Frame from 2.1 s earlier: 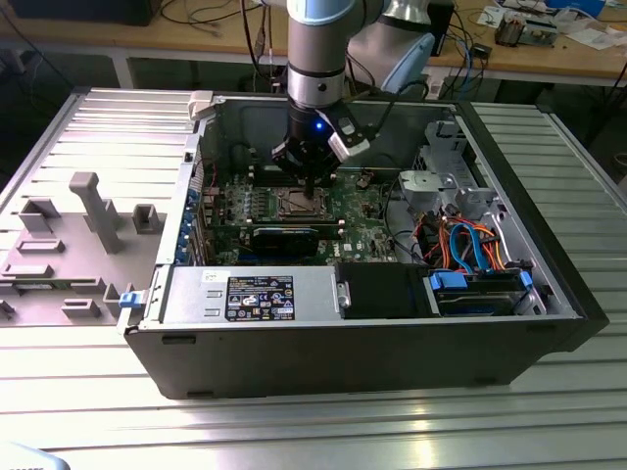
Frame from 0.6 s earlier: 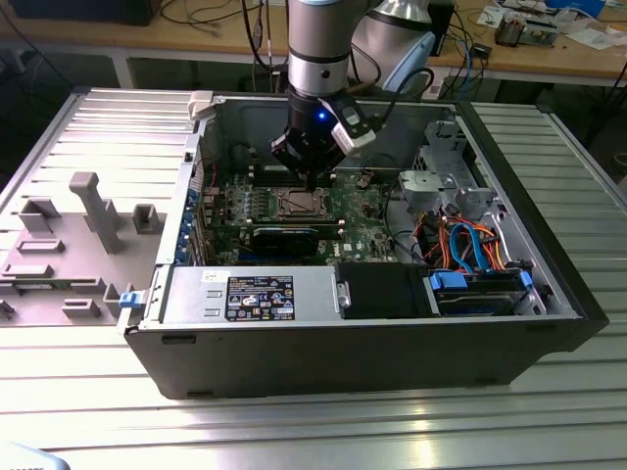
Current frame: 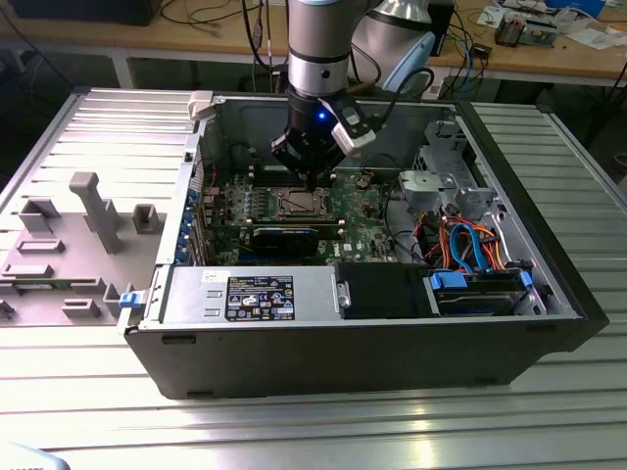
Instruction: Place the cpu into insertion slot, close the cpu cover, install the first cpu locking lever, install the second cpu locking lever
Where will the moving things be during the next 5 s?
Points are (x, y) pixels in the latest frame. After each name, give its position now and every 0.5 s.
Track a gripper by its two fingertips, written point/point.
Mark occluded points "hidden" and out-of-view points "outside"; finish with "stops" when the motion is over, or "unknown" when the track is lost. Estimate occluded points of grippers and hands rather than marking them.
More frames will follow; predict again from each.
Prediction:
gripper: (310, 190)/(309, 190) (310, 191)/(310, 191) (310, 193)/(310, 193) (310, 196)/(310, 196) (310, 197)/(310, 197) (311, 198)/(310, 198) (311, 201)/(311, 201) (311, 206)/(311, 206) stops

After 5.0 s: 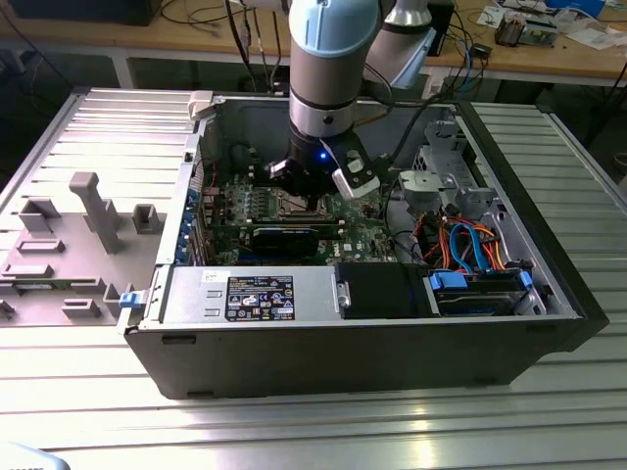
gripper: (312, 209)/(311, 209) (309, 212)/(309, 212) (304, 214)/(304, 214) (303, 214)/(302, 214) (296, 214)/(295, 214) (287, 215)/(286, 215) (280, 217)/(279, 217) (278, 219)/(277, 219) (276, 218)/(276, 218) stops

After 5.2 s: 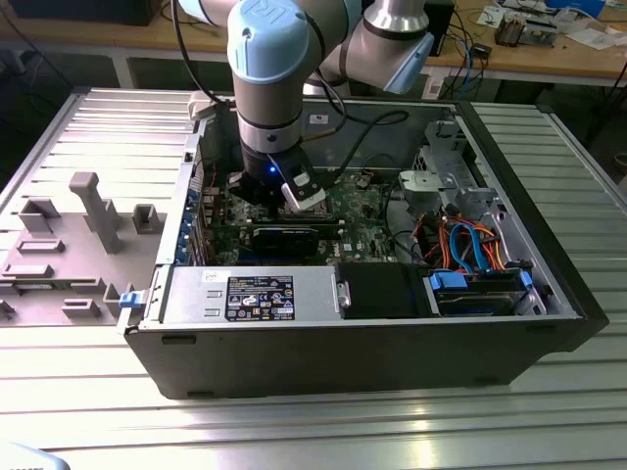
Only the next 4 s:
gripper: (274, 215)/(274, 215) (274, 215)/(274, 215) (274, 213)/(274, 213) (280, 214)/(280, 214) (288, 213)/(288, 213) (292, 209)/(292, 209) (298, 204)/(298, 204) (301, 199)/(301, 199) (302, 189)/(302, 189)

